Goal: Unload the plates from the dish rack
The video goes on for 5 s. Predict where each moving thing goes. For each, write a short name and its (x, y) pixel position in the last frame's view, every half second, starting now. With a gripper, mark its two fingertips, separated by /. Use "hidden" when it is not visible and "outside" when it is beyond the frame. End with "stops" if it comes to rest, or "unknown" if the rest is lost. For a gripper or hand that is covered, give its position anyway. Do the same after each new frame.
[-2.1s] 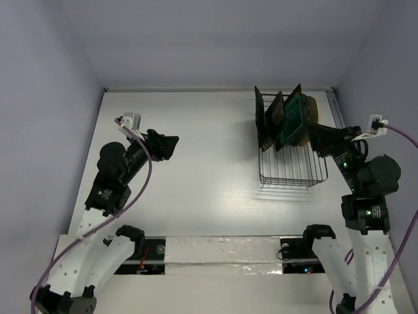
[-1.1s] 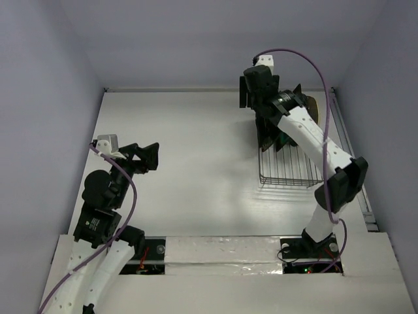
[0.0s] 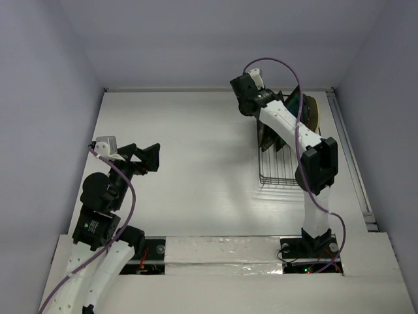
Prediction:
black floral square plate: (261, 116) (251, 103) (207, 94) (175, 121) (161, 133) (162, 140) stops
black floral square plate: (274, 122) (274, 122) (274, 122) (274, 122) (274, 122) (274, 122) (274, 122) (274, 122) (274, 122) (274, 121) (274, 111)
left gripper: (135, 144)/(159, 144) (135, 144)/(159, 144) (133, 144)/(157, 143) (133, 144)/(156, 143) (133, 145)/(157, 144) (133, 145)/(157, 143) (146, 145)/(150, 146) stops
right gripper: (257, 110)/(261, 109) (249, 97)/(253, 96) (220, 89)/(223, 92) (189, 116)/(192, 119) (174, 128)/(178, 132) (170, 131)/(181, 137) (237, 109)/(251, 112) (277, 118)/(296, 120) (274, 117)/(287, 116) (276, 113)/(281, 113) (274, 105)/(279, 105)

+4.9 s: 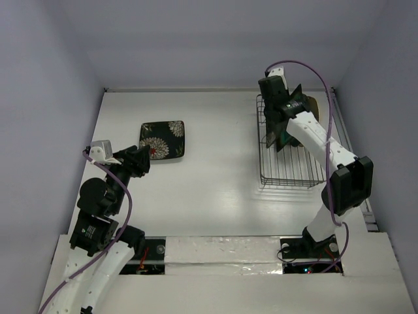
black floral square plate: (275, 118) (270, 84) (229, 97) (193, 116) (158, 136) (159, 137) stops
right gripper: (272, 109)/(276, 109) (285, 88)/(289, 91) (247, 104)/(251, 107) (210, 119)/(215, 122) (174, 134)/(178, 138) (215, 128)/(225, 133) (265, 121)/(279, 125) (293, 115)/(310, 120) (294, 110)/(309, 114) (296, 110)/(305, 112) (298, 111)/(304, 112)

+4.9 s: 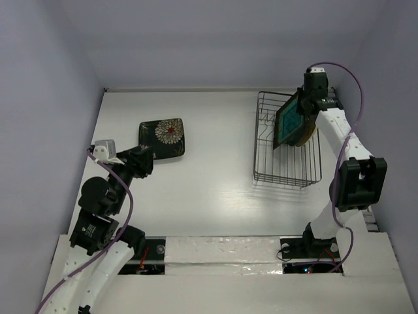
teal square plate with brown rim: (289, 118) (293, 114) (273, 103) (209, 113) (163, 134) stops
left gripper: (149, 146)/(153, 147) (149, 146)/(153, 148) (150, 147)/(153, 148) (149, 146)/(153, 147) (149, 146)/(153, 147) (150, 145)/(154, 146) (151, 145)/(154, 146) (150, 146)/(153, 146) (148, 146)/(152, 147) (139, 148)/(150, 148) (137, 148)/(150, 148)
right gripper: (297, 111)/(302, 113) (302, 109)/(307, 111) (286, 100)/(291, 103) (226, 109)/(230, 114) (179, 130)/(184, 134) (172, 131)/(182, 138) (169, 133)/(182, 140) (182, 133)/(192, 138) (217, 122)/(226, 125) (275, 114)/(291, 118) (291, 116)/(306, 118)

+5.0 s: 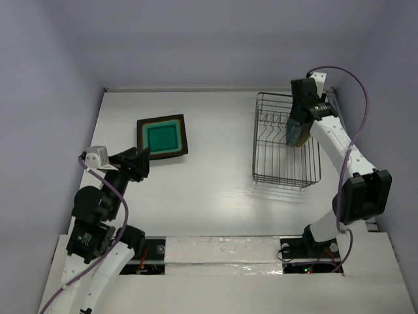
blue round plate: (297, 120) (299, 120) (301, 119) (263, 112) (215, 180) (204, 186) stops
right gripper: (291, 116)/(306, 118) (295, 115)/(304, 117) (298, 113)/(303, 114) (280, 112)/(284, 116) (232, 166)/(237, 170) (220, 172)/(225, 175) (222, 176)/(228, 178) (222, 175)/(232, 175) (250, 150)/(260, 152) (285, 129)/(299, 132) (298, 124)/(311, 126)

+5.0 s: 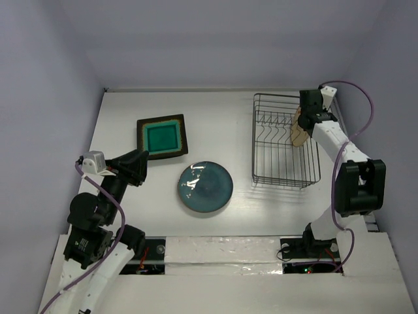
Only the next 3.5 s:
beige round plate with bird design: (302, 122) (304, 124) (307, 120) (260, 115) (221, 156) (200, 182) (206, 186) (206, 186)
left gripper: (140, 150)/(148, 152) (138, 150)/(149, 152) (137, 150)/(152, 152) (134, 149)/(157, 152) (133, 148)/(156, 150) stops
right gripper: (298, 124)/(311, 126) (302, 122)/(307, 123) (302, 115)/(307, 116) (273, 120)/(277, 124) (234, 152)/(238, 155) (212, 173)/(218, 177) (217, 183)/(232, 183) (230, 155)/(242, 170)

